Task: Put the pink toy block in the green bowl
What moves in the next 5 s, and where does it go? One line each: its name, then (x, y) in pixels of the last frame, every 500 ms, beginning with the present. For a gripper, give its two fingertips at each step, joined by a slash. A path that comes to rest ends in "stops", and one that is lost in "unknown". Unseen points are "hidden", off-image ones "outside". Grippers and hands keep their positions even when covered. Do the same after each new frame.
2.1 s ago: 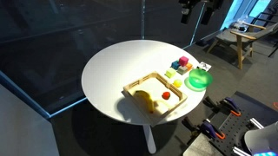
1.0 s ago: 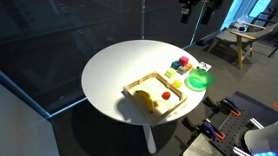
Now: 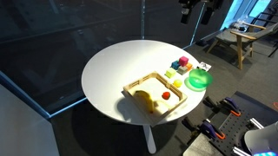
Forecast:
gripper: (204, 25)/(185, 25) (204, 25)/(186, 26) (208, 21)/(189, 23) (206, 19)/(190, 22) (201, 25)/(190, 28) (199, 30)/(188, 34) (199, 31)/(188, 35) (198, 34)/(187, 38) (197, 41)/(187, 44) (199, 43)/(189, 46) (196, 43)/(187, 46)

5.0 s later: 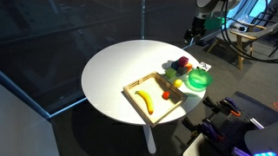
pink toy block: (183, 61) (183, 61) (183, 61) (183, 61) (183, 61) (183, 61) (183, 61) (184, 61) (186, 60) (188, 56) (193, 58)
gripper: (196, 43)/(187, 46) (190, 43)/(181, 46) (189, 50)/(181, 53) (191, 54)/(183, 57) (191, 55)/(183, 59) (190, 56)/(182, 60) (188, 57)/(182, 61) (187, 59)/(183, 61) (189, 57)/(185, 59) (192, 54)/(187, 56) (197, 55)/(192, 58)

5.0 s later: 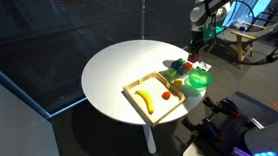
pink toy block: (193, 58) (197, 64) (200, 70) (201, 75) (200, 81) stops
gripper: (197, 55)/(192, 58) (201, 61)/(197, 64) (204, 67)/(199, 70) (205, 71)/(201, 74) (207, 68)/(199, 73) (204, 65)/(195, 70) (201, 58)/(190, 62) (197, 47)/(186, 52) (195, 36)/(184, 40) (196, 30)/(184, 33) (204, 28)/(192, 31)

